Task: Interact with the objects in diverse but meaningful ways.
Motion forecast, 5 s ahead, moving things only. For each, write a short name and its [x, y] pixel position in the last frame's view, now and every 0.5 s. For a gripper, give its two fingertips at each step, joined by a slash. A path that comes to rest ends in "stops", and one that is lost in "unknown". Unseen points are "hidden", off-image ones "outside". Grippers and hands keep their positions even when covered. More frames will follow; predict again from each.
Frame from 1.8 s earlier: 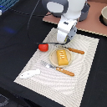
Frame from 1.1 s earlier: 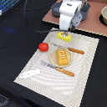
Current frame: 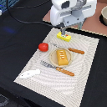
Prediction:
orange pastry with white icing: [62, 58] [62, 58] [62, 58] [63, 57] [66, 57] [68, 57] [74, 56] [75, 53] [64, 65] [57, 73] [53, 80]
gripper: [63, 31]/[77, 26] [59, 39]/[74, 35] [59, 48]/[74, 45] [58, 54]/[73, 51] [58, 56]/[71, 54] [61, 56]/[71, 54] [67, 56]/[77, 54] [67, 52]/[80, 50] [56, 63]/[69, 61] [43, 76]/[57, 75] [44, 80]/[56, 79]

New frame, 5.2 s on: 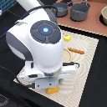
gripper: [44, 80]/[57, 79] [43, 80]/[61, 78] [42, 73]/[62, 69] [42, 69]/[57, 58] [41, 68]/[50, 54] [37, 69]/[42, 54] [34, 71]/[38, 56] [35, 74]/[37, 58] [37, 76]/[37, 61] [32, 76]/[32, 61] [28, 76]/[27, 63]

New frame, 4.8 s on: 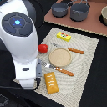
gripper: [29, 76]/[29, 61] [28, 73]/[27, 66] [29, 71]/[29, 70] [29, 71]/[29, 71] [27, 75]/[27, 66] [29, 77]/[29, 62] [31, 77]/[32, 62] [31, 77]/[35, 63] [30, 76]/[35, 66] [30, 74]/[32, 70] [35, 69]/[37, 66]

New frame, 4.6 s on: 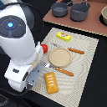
white toy fish: hidden hidden [51, 48] [55, 49] [58, 52] [59, 55] stops
gripper: [30, 74]/[32, 71] [39, 64]/[40, 61] [55, 49]/[55, 46] [62, 45]/[62, 42] [60, 53]/[60, 50] [64, 55]/[64, 51] [72, 49]/[70, 37] [73, 36]/[70, 24] [63, 36]/[63, 24] [53, 39]/[57, 28] [45, 44]/[51, 34]

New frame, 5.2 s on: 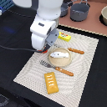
red tomato: [43, 48] [43, 48] [43, 48] [43, 48] [43, 48] [43, 48] [43, 48] [43, 48] hidden hidden [63, 28]
gripper: [43, 46]/[49, 35] [36, 49]/[44, 40] [34, 50]/[42, 41] [35, 50]/[44, 41] [36, 50]/[44, 41] [38, 51]/[43, 40] [38, 51]/[42, 40] [39, 52]/[42, 41] [39, 50]/[42, 44] [43, 47]/[45, 40] [58, 31]/[58, 25]

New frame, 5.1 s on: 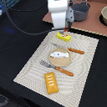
red tomato: [63, 28] [71, 30] [77, 37] hidden [79, 43] [80, 43] stops
gripper: [61, 29]/[61, 23] [70, 29]/[69, 22] [75, 36]/[75, 30] [79, 42]/[79, 35] [77, 43]/[77, 34] [78, 42]/[78, 31] [77, 34]/[79, 24] [71, 31]/[78, 23] [64, 30]/[74, 24] [62, 29]/[71, 23] [64, 30]/[70, 23]

